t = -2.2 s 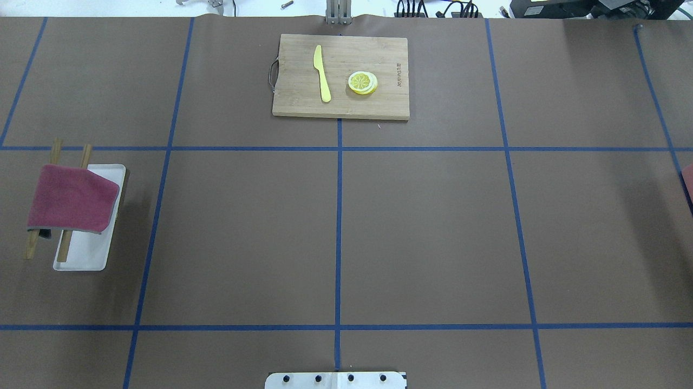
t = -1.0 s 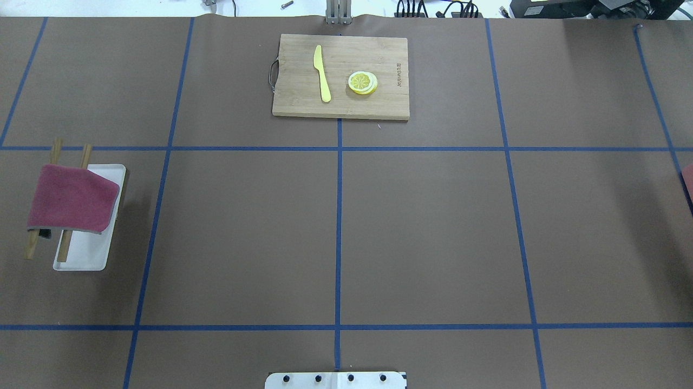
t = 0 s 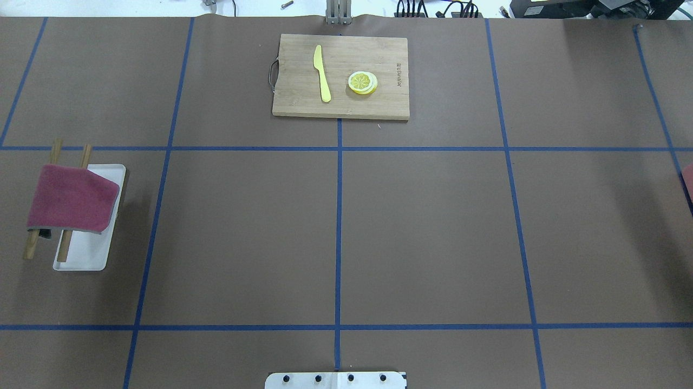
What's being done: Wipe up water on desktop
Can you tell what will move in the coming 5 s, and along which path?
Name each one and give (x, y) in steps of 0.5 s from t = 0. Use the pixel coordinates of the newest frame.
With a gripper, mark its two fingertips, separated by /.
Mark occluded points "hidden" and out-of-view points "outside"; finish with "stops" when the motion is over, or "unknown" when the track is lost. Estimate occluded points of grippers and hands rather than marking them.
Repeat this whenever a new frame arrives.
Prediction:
pink cloth: (73, 199) (73, 199) (73, 199) (73, 199) (73, 199) (73, 199) (73, 199) (73, 199) (73, 199) (73, 198) (88, 192)
robot's left gripper: outside outside outside outside outside outside/(27, 162) (10, 179)/(43, 176) (23, 180)/(53, 178) (32, 181)/(54, 179) (44, 180)/(44, 180) (47, 177)/(48, 177)

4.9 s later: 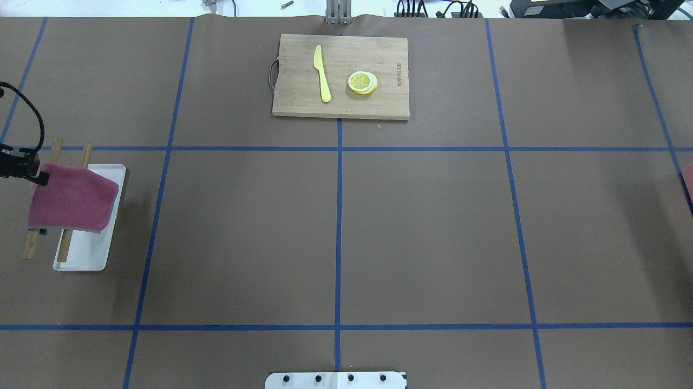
pink cloth: (73, 198) (136, 176) (200, 153) (264, 131) (322, 128) (379, 127) (414, 126) (419, 124) stops
robot's left gripper: (45, 178)/(46, 178) (65, 164)/(66, 164) (160, 118)/(161, 118) (273, 103)/(274, 102) (379, 96)/(380, 95) (413, 98)/(413, 98) (413, 97)/(414, 96) (418, 94)/(418, 94) (421, 93)/(422, 92) (421, 92)/(422, 92) (407, 88)/(424, 75)
robot's right gripper: outside outside outside (624, 145)/(655, 127) (508, 142)/(543, 121) (439, 134)/(478, 109) (416, 142)/(456, 115) (414, 147)/(455, 120) (416, 148)/(443, 132) (426, 142)/(428, 141) (429, 144)/(432, 142)

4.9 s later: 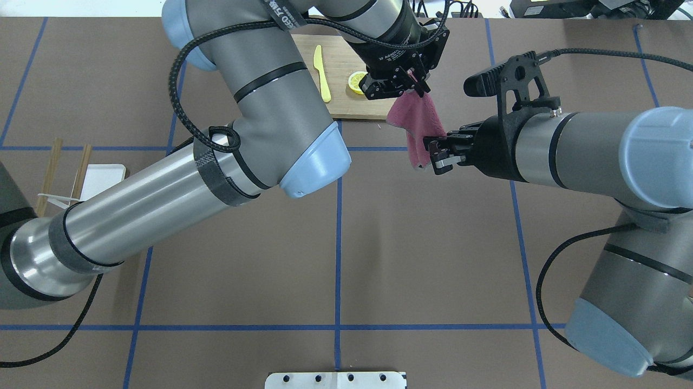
pink cloth: (417, 125) (444, 130) (539, 142) (574, 176) (548, 205) (492, 226) (439, 242) (490, 230) (536, 232) (507, 242) (453, 257)
robot's left gripper: (416, 90)/(423, 85) (339, 72)/(383, 35) (206, 63)/(248, 27) (124, 73)/(166, 48) (80, 72)/(123, 53) (73, 70)/(116, 52) (48, 79)/(91, 65) outside/(6, 80) outside outside outside
robot's right gripper: (427, 143)/(430, 142) (453, 152)/(455, 151) (555, 156)/(558, 156) (608, 184)/(610, 183) (539, 219)/(541, 218) (460, 252)/(462, 251) (417, 253)/(420, 252) (494, 236)/(496, 235) (543, 241)/(545, 240) (499, 245)/(502, 244) (433, 253)/(436, 252)

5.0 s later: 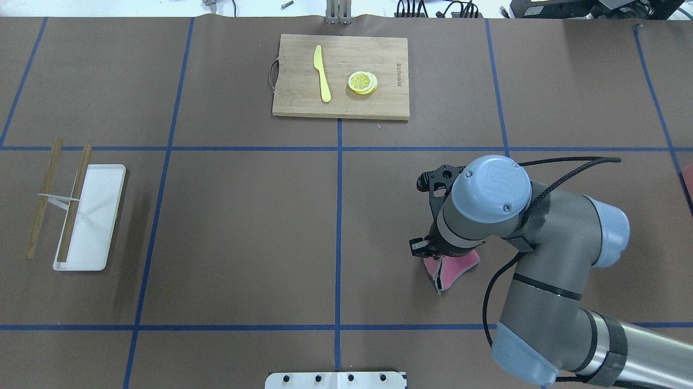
pink cloth: (450, 257) (436, 248) (489, 232) (610, 210) hidden hidden hidden hidden hidden hidden hidden
robot's right gripper: (432, 253)/(434, 252) (423, 247)/(425, 247) (498, 241)/(500, 240) (608, 220)/(611, 220) outside outside outside outside outside outside outside

